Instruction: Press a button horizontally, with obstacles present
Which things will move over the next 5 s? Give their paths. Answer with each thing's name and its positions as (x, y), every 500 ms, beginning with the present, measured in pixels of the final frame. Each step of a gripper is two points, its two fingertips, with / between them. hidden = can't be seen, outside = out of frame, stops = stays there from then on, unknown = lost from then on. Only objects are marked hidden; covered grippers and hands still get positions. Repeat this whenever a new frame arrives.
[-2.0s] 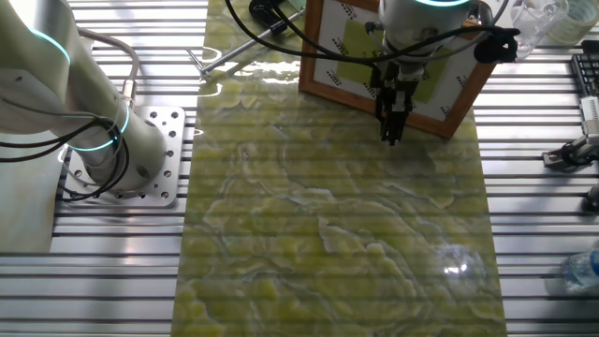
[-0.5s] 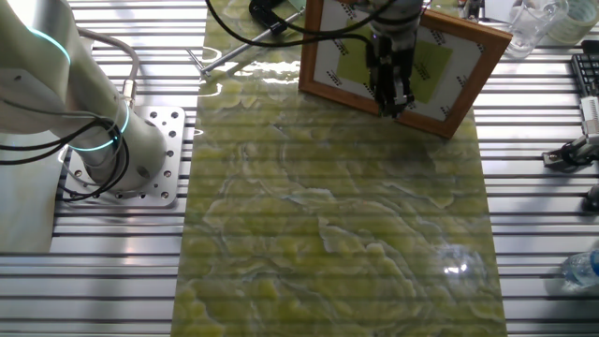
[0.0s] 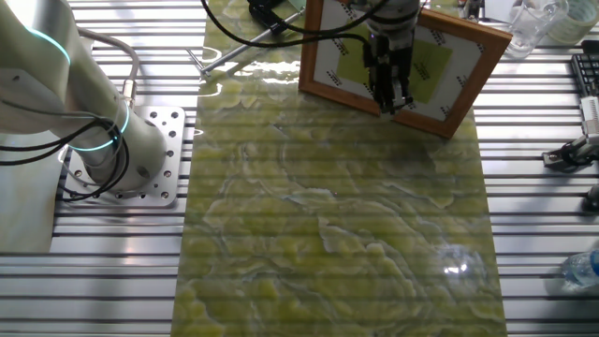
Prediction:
gripper: (386, 118)/(386, 118) (386, 118)/(386, 118) (388, 113)/(388, 113) (389, 111)/(389, 111) (392, 113)/(392, 113) (394, 113)/(394, 113) (395, 115)/(395, 115) (397, 123)/(397, 123) (388, 83)/(388, 83) (388, 76)/(388, 76) (390, 65)/(390, 65)

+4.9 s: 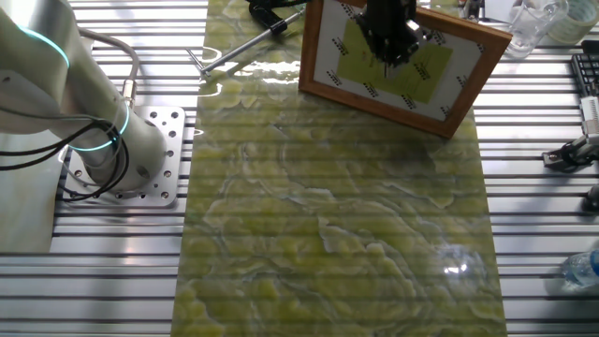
gripper: (391, 72)/(391, 72) (393, 24)/(393, 24) outside outside outside outside (394, 6)/(394, 6) (391, 9)/(391, 9) (391, 8)/(391, 8) (391, 15)/(391, 15) (391, 28)/(391, 28)

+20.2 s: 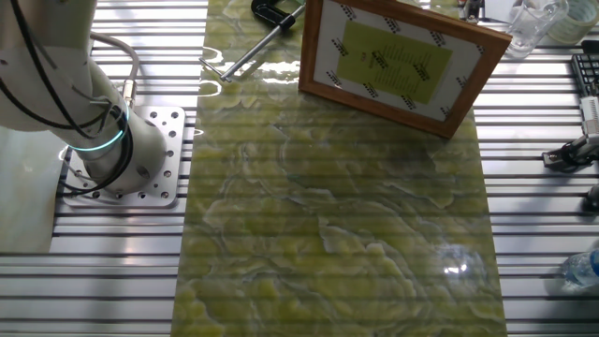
gripper: (370, 21)/(370, 21) (374, 24)/(374, 24) (376, 27)/(376, 27) (376, 26)/(376, 26) (376, 27)/(376, 27) (377, 28)/(377, 28) (377, 28)/(377, 28) (378, 28)/(378, 28) (379, 26)/(379, 26) (383, 25)/(383, 25) (396, 20)/(396, 20)

